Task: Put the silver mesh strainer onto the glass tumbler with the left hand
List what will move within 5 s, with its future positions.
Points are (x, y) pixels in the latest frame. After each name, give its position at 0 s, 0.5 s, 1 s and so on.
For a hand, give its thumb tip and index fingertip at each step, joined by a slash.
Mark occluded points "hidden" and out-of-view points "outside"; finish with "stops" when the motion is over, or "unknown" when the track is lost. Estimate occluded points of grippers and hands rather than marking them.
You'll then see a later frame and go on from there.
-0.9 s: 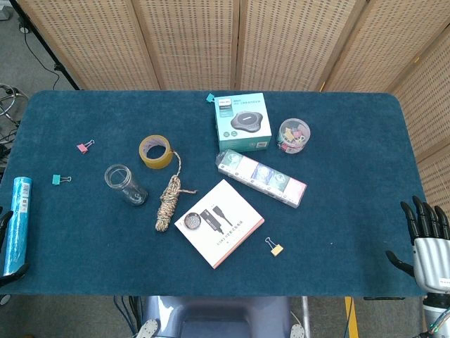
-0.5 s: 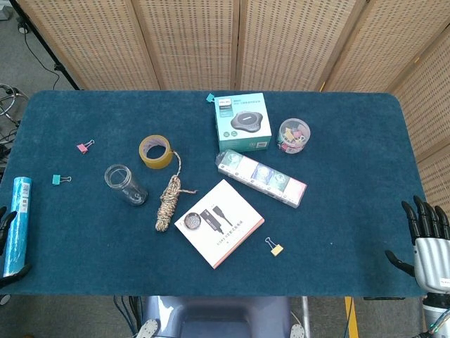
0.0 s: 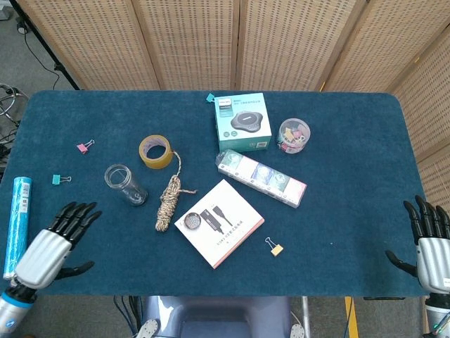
silver mesh strainer: (193, 221) (193, 221) (193, 221) (193, 221) (193, 221) (193, 221) (192, 221) (193, 220) (196, 211) (166, 184) (131, 172)
left hand: (94, 263)/(101, 213) (151, 239)/(165, 204) (180, 226)/(195, 204) (186, 224)/(198, 209) (187, 224)/(196, 213) (188, 223)/(195, 215) (189, 222)/(193, 218) (191, 220)/(193, 218) (193, 210)/(196, 208) (162, 181)/(167, 180) (126, 171)/(130, 168)
right hand: (387, 251)/(405, 202) (390, 251)/(409, 202) (394, 251)/(416, 200) (398, 250)/(422, 199) (399, 249)/(425, 199) (400, 249)/(426, 199) (400, 249)/(427, 198) (401, 249)/(428, 198) (400, 249)/(426, 198) (397, 250)/(421, 200) (394, 251)/(417, 200)

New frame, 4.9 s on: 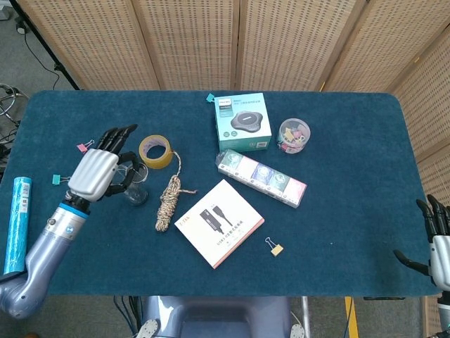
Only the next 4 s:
silver mesh strainer: (138, 173) (103, 170) (106, 174) (113, 174) (117, 175) stops
left hand: (133, 172)/(136, 169) (98, 169)/(103, 166) (102, 173)/(106, 170) (109, 172)/(113, 170) (114, 174)/(119, 170) (115, 175)/(121, 152) (104, 177)/(110, 140) (80, 189)/(82, 149) (39, 233)/(28, 184)

